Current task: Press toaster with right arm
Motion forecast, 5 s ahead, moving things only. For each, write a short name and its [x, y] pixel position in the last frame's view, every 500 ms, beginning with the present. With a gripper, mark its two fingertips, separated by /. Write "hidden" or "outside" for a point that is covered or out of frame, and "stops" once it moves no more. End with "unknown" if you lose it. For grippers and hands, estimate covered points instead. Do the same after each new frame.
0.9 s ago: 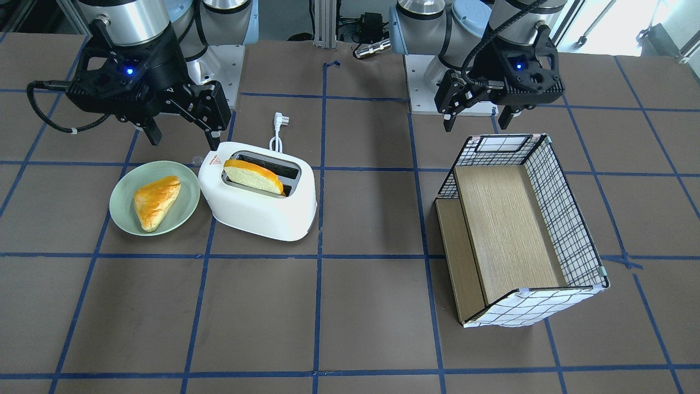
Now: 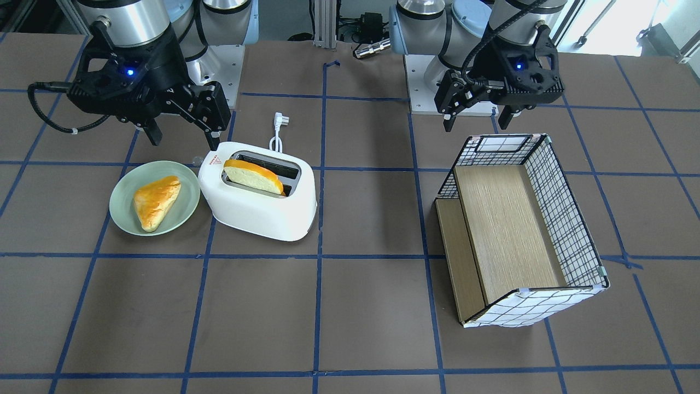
robot's right gripper: [215, 149]/[161, 143] [204, 148]/[164, 143] [178, 139]/[162, 136] [151, 127]/[151, 127] [164, 141]/[163, 141] [183, 147]/[183, 147] [191, 155]/[191, 155] [193, 161]/[192, 161] [194, 160]/[194, 160] stops

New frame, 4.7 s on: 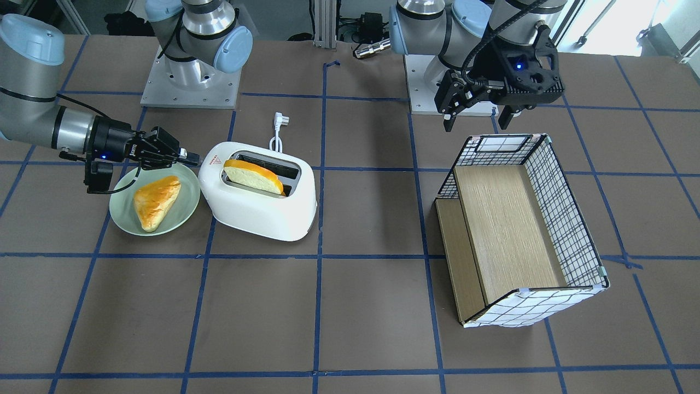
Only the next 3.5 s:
robot's right gripper: [198, 162]/[198, 162] [200, 165]/[200, 165] [201, 170]/[201, 170] [202, 171]/[202, 171] [185, 169]/[185, 169] [161, 157]/[160, 157] [170, 134]/[170, 134] [172, 136]/[170, 135]

